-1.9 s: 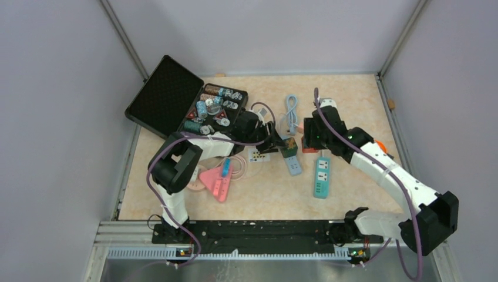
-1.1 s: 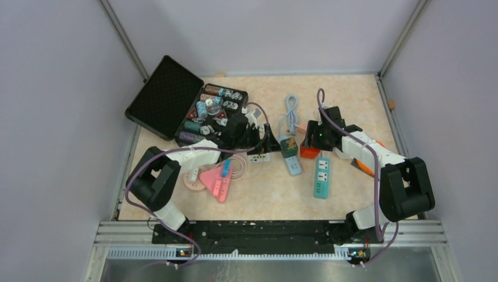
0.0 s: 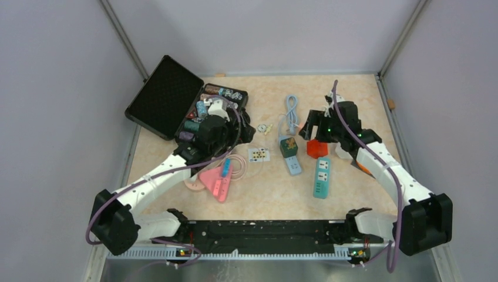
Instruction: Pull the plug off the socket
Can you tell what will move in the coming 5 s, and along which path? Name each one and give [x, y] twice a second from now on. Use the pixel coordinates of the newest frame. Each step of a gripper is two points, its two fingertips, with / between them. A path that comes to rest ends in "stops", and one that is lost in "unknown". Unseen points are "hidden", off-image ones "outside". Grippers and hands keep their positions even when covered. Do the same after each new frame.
robot's left gripper: [234, 132]/[254, 129] [221, 132]/[242, 127] [219, 134]/[240, 129] [231, 150]/[249, 149] [247, 169]/[261, 169] [248, 165]/[262, 165] [260, 172]/[274, 171] [271, 172]/[280, 171] stops
robot's right gripper: [300, 133]/[317, 134] [281, 147]/[299, 145] [282, 149]/[294, 147] [276, 153]/[288, 154] [274, 154]/[290, 156] [277, 150]/[292, 150] stops

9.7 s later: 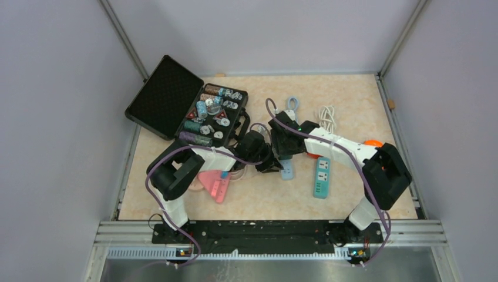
dark green cube adapter: [285, 150] [296, 152] [303, 158] [302, 168] [302, 169] [305, 167] stops
pink triangular socket: [216, 183] [216, 183] [216, 183] [216, 183] [216, 183] [216, 183] [216, 183] [216, 183] [219, 183] [235, 183] [248, 184]
blue plug: [226, 170] [226, 170] [226, 170] [226, 170] [226, 170] [226, 170] [226, 170] [226, 170] [229, 170] [244, 169] [256, 169]
pink square plug: [216, 189] [216, 189] [216, 189] [216, 189] [216, 189] [216, 189] [216, 189] [216, 189] [222, 189] [242, 189] [257, 189]
round peach socket: [196, 178] [196, 178] [196, 178] [196, 178] [196, 178] [196, 178] [196, 178] [196, 178] [199, 180] [213, 184] [226, 187]
grey-white plug: hidden hidden [194, 175] [194, 175] hidden [194, 175] [194, 175] [194, 175] [197, 177] [212, 181] [225, 183]
robot's left gripper: [278, 169]/[281, 168] [277, 169]/[281, 168] [264, 167]/[282, 163] [232, 138]/[253, 133] [204, 138]/[226, 130] [196, 140]/[218, 131] [189, 144]/[211, 134] [180, 153]/[202, 142] [181, 155]/[203, 145] [199, 154]/[222, 149] [218, 166]/[240, 164]
robot's right gripper: [279, 153]/[291, 151] [288, 142]/[301, 142] [298, 160]/[311, 159] [296, 168]/[309, 167] [296, 172]/[311, 170] [295, 153]/[314, 151] [256, 159]/[269, 158] [224, 165]/[235, 166] [228, 167]/[229, 167] [251, 165]/[252, 165] [254, 168]/[262, 166]

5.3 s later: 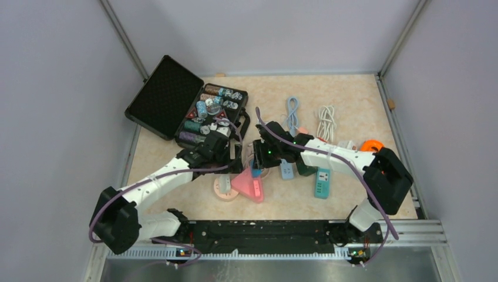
blue plug: [255, 169] [255, 169] [254, 169] [254, 168] [256, 165] [263, 152] [271, 138] [265, 137] [259, 136] stops
robot's left gripper: [222, 169]/[242, 168] [234, 172]/[247, 173] [241, 173]/[248, 174] [243, 171]/[248, 171] [244, 170]/[247, 170] [240, 171]/[245, 171] [234, 146]/[249, 146] [210, 146]/[232, 142] [208, 155]/[230, 151] [211, 175]/[232, 169] [215, 193]/[235, 183]
robot's right gripper: [254, 167]/[260, 166] [254, 168]/[256, 168] [254, 168]/[256, 168] [255, 168]/[257, 167] [254, 165]/[256, 164] [266, 150]/[268, 150] [267, 138]/[269, 139] [254, 129]/[256, 130] [252, 128]/[265, 132] [247, 156]/[262, 153] [254, 182]/[269, 177]

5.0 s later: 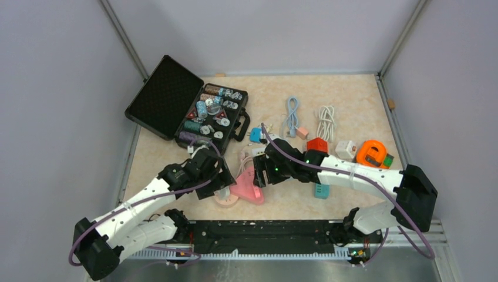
pink triangular socket: [248, 186] [247, 185] [247, 183] [249, 181] [252, 179] [254, 177] [256, 176] [257, 175] stops
pink square plug: [256, 189] [255, 187] [256, 184] [259, 181] [262, 178] [264, 177] [265, 175] [267, 175] stops
round peach socket: [225, 194] [225, 195] [226, 196] [228, 193] [231, 191] [234, 189] [236, 188] [238, 187] stops
grey-white plug: [223, 190] [223, 193] [223, 195] [226, 192] [230, 190] [232, 189] [234, 188] [236, 187] stops
robot's left gripper: [215, 193]/[235, 183] [216, 192]/[237, 182] [218, 193]/[237, 185] [221, 193]/[236, 186] [224, 190]/[238, 184] [227, 188]/[240, 183] [229, 187]/[241, 182] [230, 187]/[241, 182] stops
robot's right gripper: [254, 183]/[268, 177] [251, 189]/[263, 184] [253, 186]/[255, 186] [254, 185]/[256, 184] [257, 181]/[259, 180] [259, 178]/[261, 178] [261, 176]/[263, 176] [261, 177]/[264, 176] stops

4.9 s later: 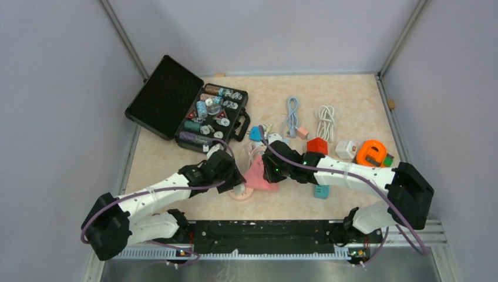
pink square plug: [269, 174] [272, 171] [279, 176] [286, 185] [293, 194] stops
robot's left gripper: [233, 188]/[244, 183] [236, 187]/[246, 182] [235, 187]/[247, 182] [230, 184]/[250, 178] [225, 173]/[246, 167] [217, 172]/[238, 165] [212, 177]/[231, 171] [223, 179]/[244, 172] [224, 182]/[239, 177] [221, 189]/[235, 184] [229, 192]/[238, 188]
robot's right gripper: [265, 176]/[267, 175] [265, 173]/[267, 173] [264, 167]/[266, 167] [290, 178]/[292, 178] [287, 190]/[292, 190] [288, 183]/[299, 183] [269, 173]/[279, 171] [252, 176]/[258, 175] [252, 176]/[257, 176] [244, 179]/[248, 178] [244, 180]/[247, 179]

